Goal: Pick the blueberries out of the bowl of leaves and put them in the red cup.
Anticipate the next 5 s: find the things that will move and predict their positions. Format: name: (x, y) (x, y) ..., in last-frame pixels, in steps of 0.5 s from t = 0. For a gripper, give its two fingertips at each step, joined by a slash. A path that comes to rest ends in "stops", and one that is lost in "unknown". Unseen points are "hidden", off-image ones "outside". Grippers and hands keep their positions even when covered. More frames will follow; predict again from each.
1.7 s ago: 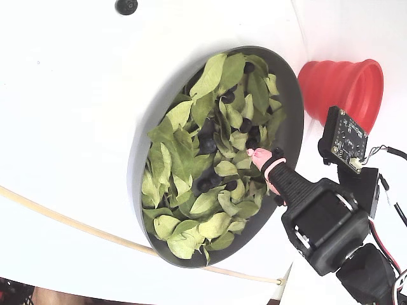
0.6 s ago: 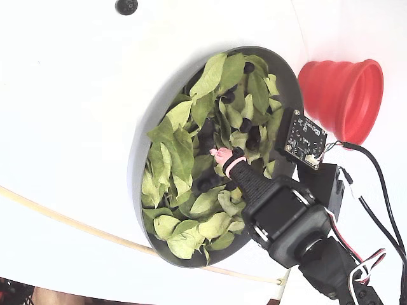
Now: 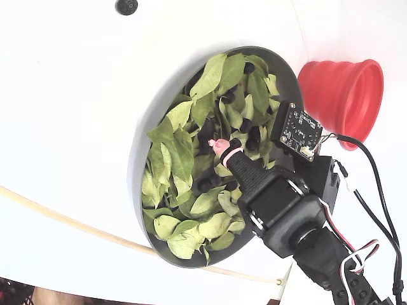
dark blueberry: (208, 146) (208, 146) (208, 146) (206, 146) (203, 147) (203, 148) (202, 150) (201, 152) (202, 157) (213, 159) (232, 161)
gripper: (234, 158)/(227, 149) (230, 152)/(222, 142) (223, 153)/(216, 143) (219, 145)/(212, 135) (219, 147)/(212, 137) (214, 148)/(207, 138) (213, 148)/(207, 141) (209, 152)/(205, 147) (210, 153)/(206, 148) (221, 157)/(218, 152) (240, 155)/(237, 151)

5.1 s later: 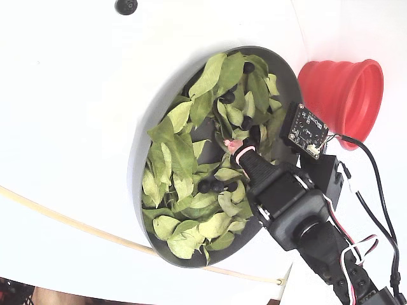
dark blueberry: (237, 161) (256, 166) (288, 158) (318, 150) (338, 144) (349, 139) (360, 134) (369, 130) hidden hidden hidden
gripper: (244, 156)/(241, 151) (262, 160)/(259, 156) (294, 153)/(292, 148) (323, 143)/(321, 138) (346, 139)/(344, 133) (361, 135)/(359, 129) (366, 133)/(364, 127) (374, 130)/(373, 125) (373, 129)/(370, 118) (368, 131)/(366, 120) (375, 137)/(373, 127)

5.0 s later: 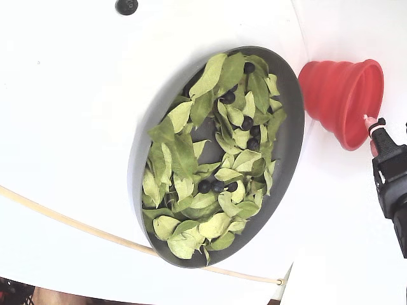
gripper: (375, 137)/(373, 127) (368, 138)/(365, 128) (345, 138)/(343, 129) (330, 138)/(328, 128) (306, 141)/(304, 131) (301, 139)/(298, 128) (280, 140)/(277, 129) (260, 142)/(257, 132) (258, 137)/(255, 126) (254, 135)/(252, 123) (251, 132)/(248, 120)

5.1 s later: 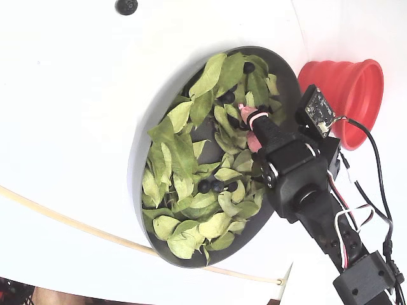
dark blueberry: (245, 125) (245, 125) (244, 125) (243, 126) (242, 129) (244, 137) (254, 139) (280, 139) (302, 142) (314, 146) (334, 143)
gripper: (251, 130)/(249, 119) (250, 129)/(248, 118) (246, 129)/(244, 119) (239, 135)/(238, 130) (236, 139)/(235, 135) (249, 138)/(249, 134) (255, 138)/(254, 134) (280, 137)/(279, 134) (311, 137)/(310, 134) (324, 144)/(323, 140) (352, 144)/(351, 141)

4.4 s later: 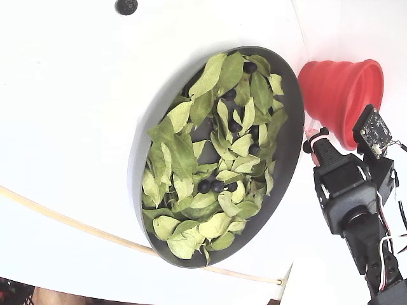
dark blueberry: (308, 147) (329, 144) (350, 140) (370, 137) (369, 131) (368, 128) hidden hidden hidden hidden hidden
gripper: (315, 144)/(314, 141) (345, 144)/(344, 141) (373, 142)/(373, 139) (376, 136)/(376, 133) (374, 132)/(374, 129) (376, 129)/(376, 121) (365, 133)/(364, 125) (375, 142)/(374, 134) (369, 155)/(368, 148) (359, 163)/(358, 156) (350, 164)/(349, 156)

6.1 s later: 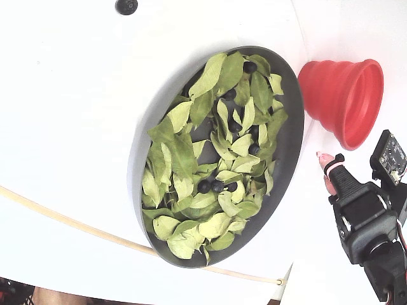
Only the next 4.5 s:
gripper: (326, 170)/(325, 164) (302, 171)/(299, 164) (279, 173)/(276, 166) (272, 169)/(270, 162) (272, 162)/(269, 156) (269, 157)/(267, 150) (265, 155)/(263, 149) (262, 153)/(259, 147) (262, 154)/(259, 147) (258, 154)/(255, 147)

